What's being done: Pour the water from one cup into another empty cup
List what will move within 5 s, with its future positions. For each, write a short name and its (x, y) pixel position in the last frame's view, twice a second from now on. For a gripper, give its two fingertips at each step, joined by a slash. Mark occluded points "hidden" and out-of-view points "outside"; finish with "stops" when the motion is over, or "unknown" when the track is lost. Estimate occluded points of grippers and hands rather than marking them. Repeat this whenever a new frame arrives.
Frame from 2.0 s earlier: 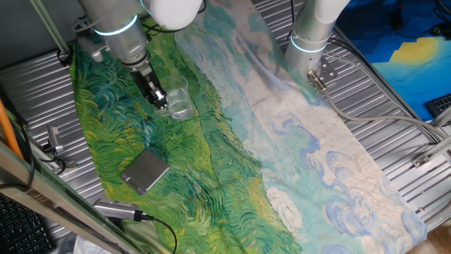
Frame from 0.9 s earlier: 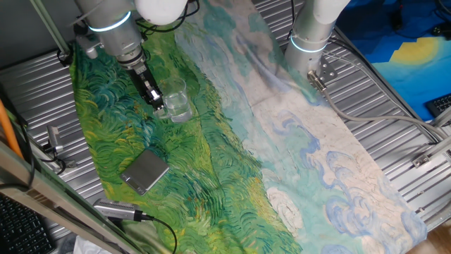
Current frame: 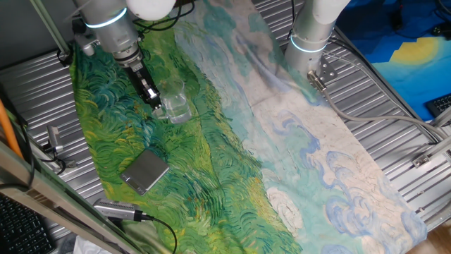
clear cup with handle: (174, 102) (174, 102) (174, 102) (173, 102) (173, 102) (173, 103) (173, 103) (173, 102) (172, 99) (172, 93) (171, 86)
gripper: (160, 112)/(158, 110) (160, 112)/(158, 110) (159, 111)/(158, 109) (158, 111)/(156, 109) (158, 111)/(157, 110) (158, 111)/(157, 110) (158, 111)/(157, 110) (158, 110)/(156, 109) (158, 110)/(156, 108) (158, 103)/(156, 101) (157, 96)/(155, 94)

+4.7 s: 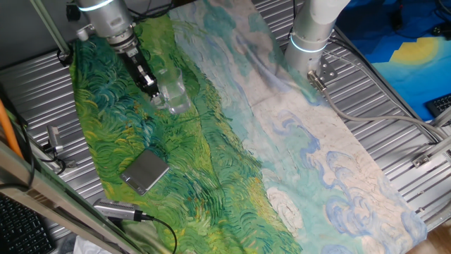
clear cup with handle: (172, 92) (171, 83) (170, 74) (170, 67) (170, 69) (171, 69) (171, 69) (171, 69) (165, 64) (159, 57) (146, 51)
gripper: (158, 101)/(156, 99) (157, 92)/(155, 90) (157, 85)/(154, 83) (157, 81)/(154, 78) (156, 83)/(154, 81) (157, 83)/(155, 80) (157, 83)/(154, 80) (157, 83)/(154, 80) (157, 83)/(154, 80) (144, 70)/(141, 67) (133, 64)/(131, 62)

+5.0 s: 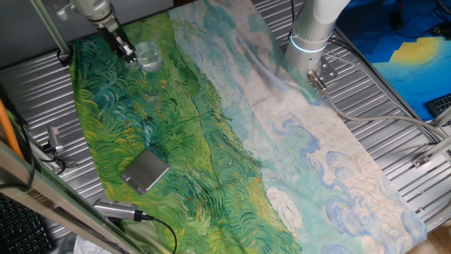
clear cup with handle: (146, 51) (140, 49) (136, 48) (135, 49) (135, 52) (134, 54) (134, 57) (133, 58) (133, 58) (134, 60) (140, 58)
gripper: (133, 64)/(130, 61) (128, 62)/(125, 59) (124, 62)/(121, 59) (123, 64)/(120, 61) (122, 66)/(120, 63) (121, 71)/(119, 68) (121, 74)/(118, 71) (122, 74)/(119, 71) (122, 74)/(119, 71) (122, 76)/(118, 73) (122, 70)/(119, 67)

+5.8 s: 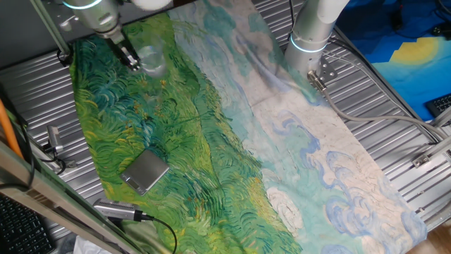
clear cup with handle: (150, 56) (163, 67) (168, 75) (168, 81) (168, 86) (166, 91) (165, 95) (165, 98) (165, 100) stops
gripper: (137, 69)/(134, 66) (146, 78)/(144, 74) (151, 85)/(150, 82) (152, 91)/(150, 88) (152, 97)/(151, 94) (149, 102)/(147, 100) (150, 105)/(148, 102) (149, 107)/(148, 105) (149, 109)/(148, 106) stops

